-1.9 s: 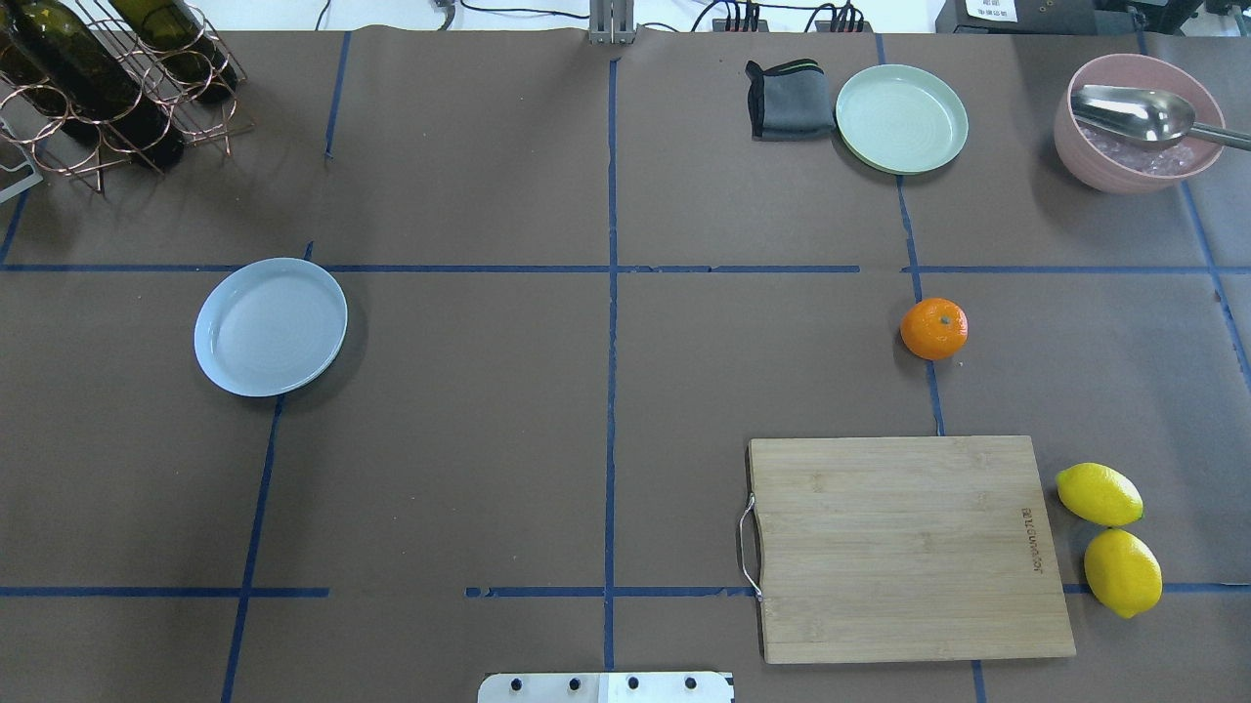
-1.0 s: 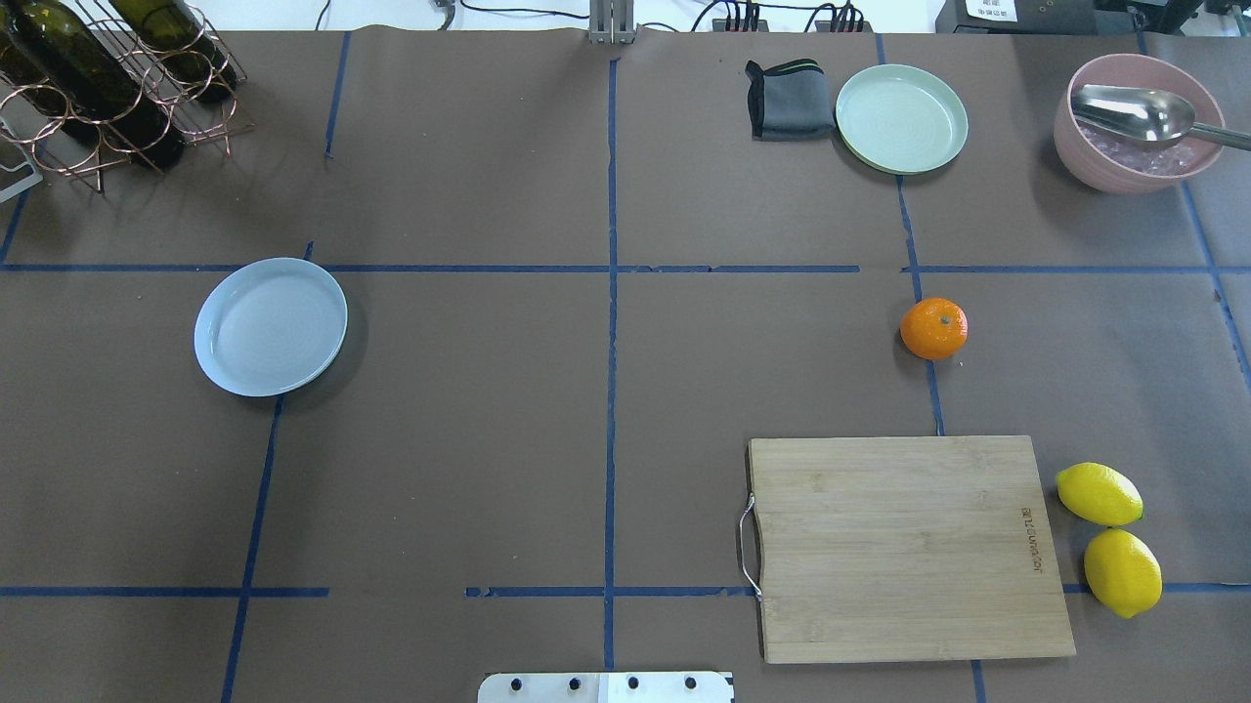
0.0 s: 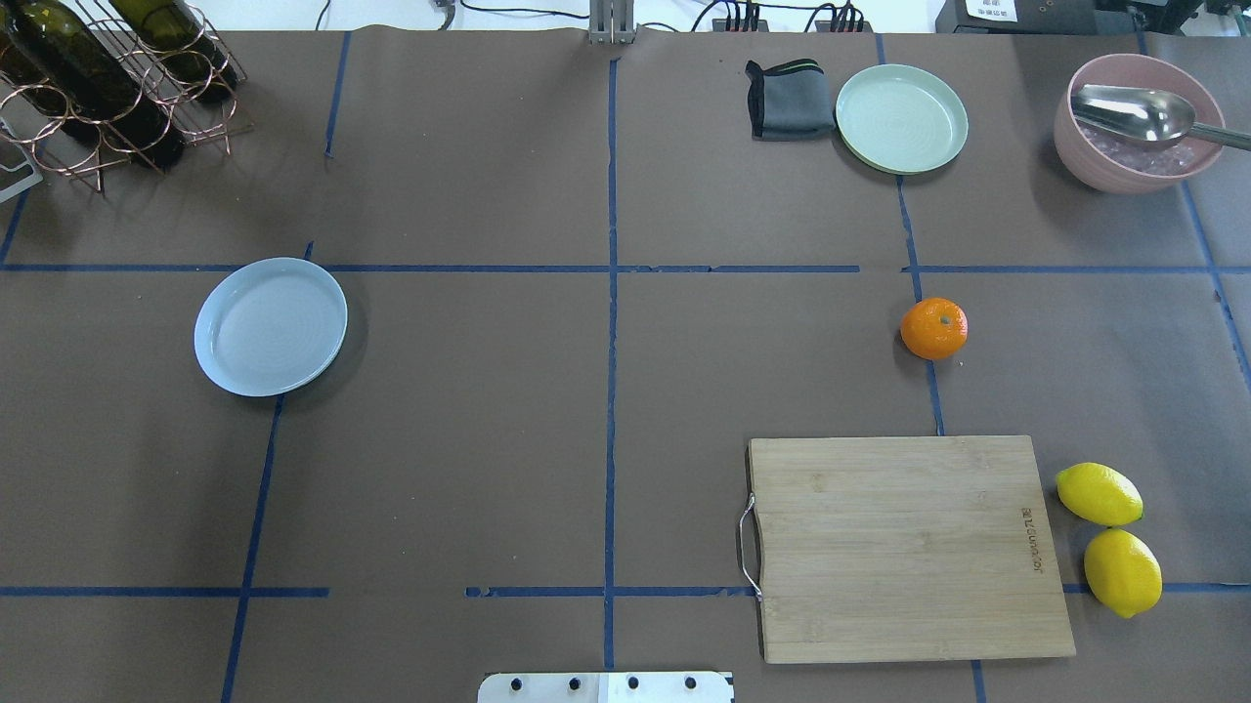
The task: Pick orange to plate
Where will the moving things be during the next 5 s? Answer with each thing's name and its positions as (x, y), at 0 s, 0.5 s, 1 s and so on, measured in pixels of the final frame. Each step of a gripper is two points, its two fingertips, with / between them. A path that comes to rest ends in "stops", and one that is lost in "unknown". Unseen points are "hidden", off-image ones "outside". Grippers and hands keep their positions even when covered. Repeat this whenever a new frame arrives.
light blue plate: (272, 326) (272, 326) (272, 326) (272, 326) (275, 324) (318, 309) (419, 276) (549, 285) (575, 299) (600, 314) (602, 314)
robot's left gripper: outside outside (74, 303)/(125, 300) (172, 319)/(216, 312) (206, 322)/(219, 320) (235, 311)/(237, 311) (346, 268)/(347, 268) (500, 297)/(501, 296) (528, 316)/(541, 312) (464, 310)/(532, 303) (231, 229)/(304, 249)

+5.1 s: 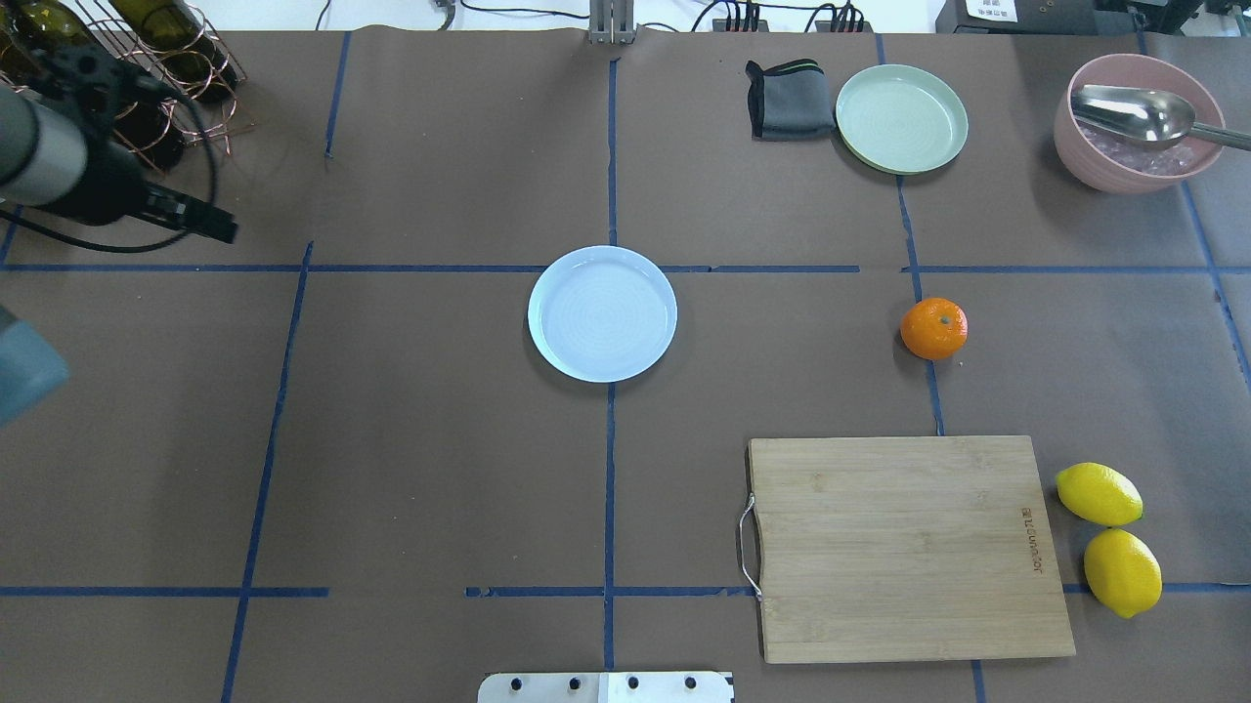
robot's left gripper: (152, 212)/(226, 234) outside outside outside outside outside outside stops
robot's right gripper: outside outside outside (1152, 258)/(1216, 234) (956, 298)/(1023, 279) (916, 331)/(981, 311) (910, 340)/(973, 318) (900, 330)/(964, 309) (903, 330)/(966, 310) (893, 335)/(955, 315) (893, 335)/(952, 316)

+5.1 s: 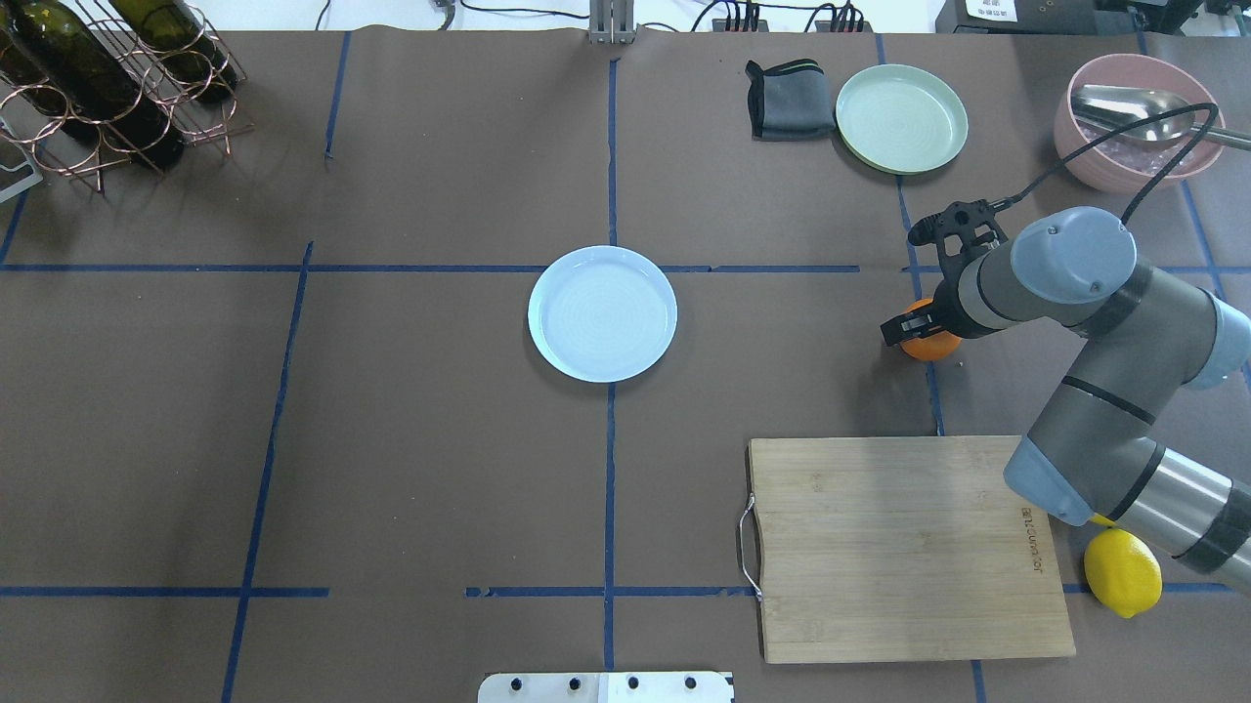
orange: (930, 330) (801, 294) (641, 283) (595, 297) (595, 312) stops
robot's right gripper: (891, 333)/(947, 315) (765, 288)/(824, 279) (597, 273)/(658, 272) (575, 291)/(632, 290) (582, 310)/(637, 311) (578, 313)/(632, 314) (562, 302)/(630, 303) (609, 222)/(684, 218) (828, 154)/(910, 130) (1081, 188)/(1159, 158) outside

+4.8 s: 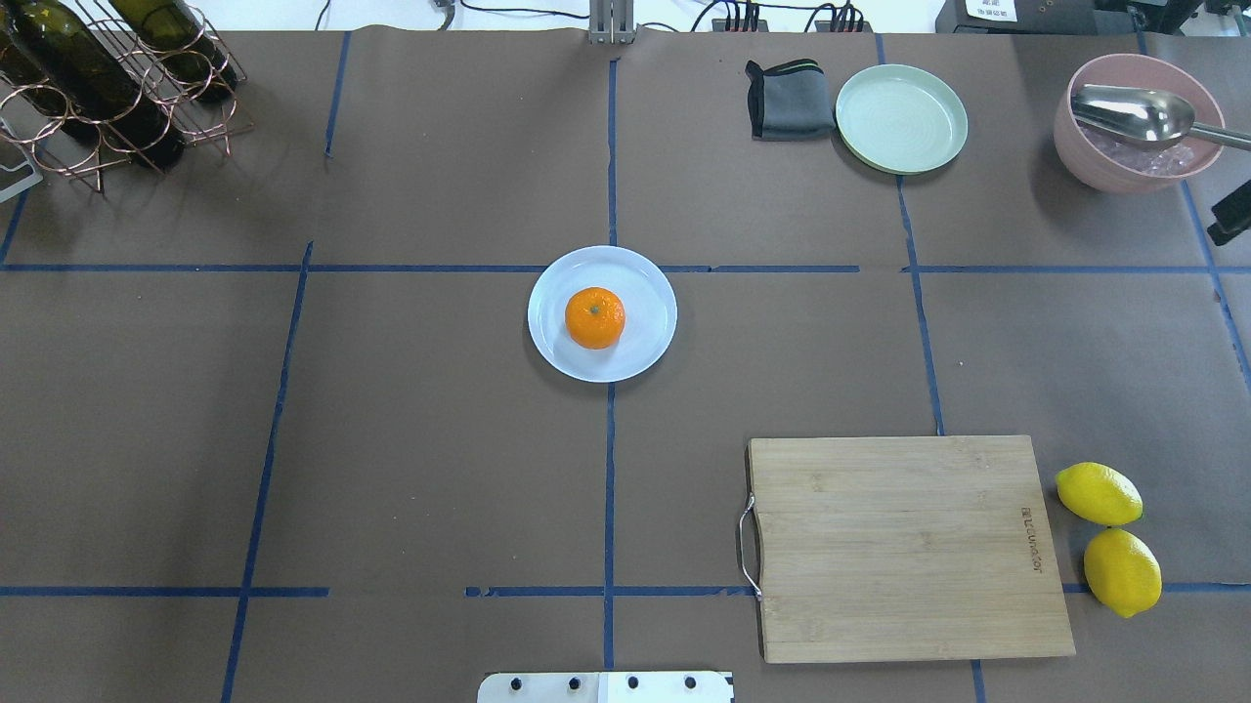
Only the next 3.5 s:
robot's right gripper: (1218, 239)/outside outside outside stops

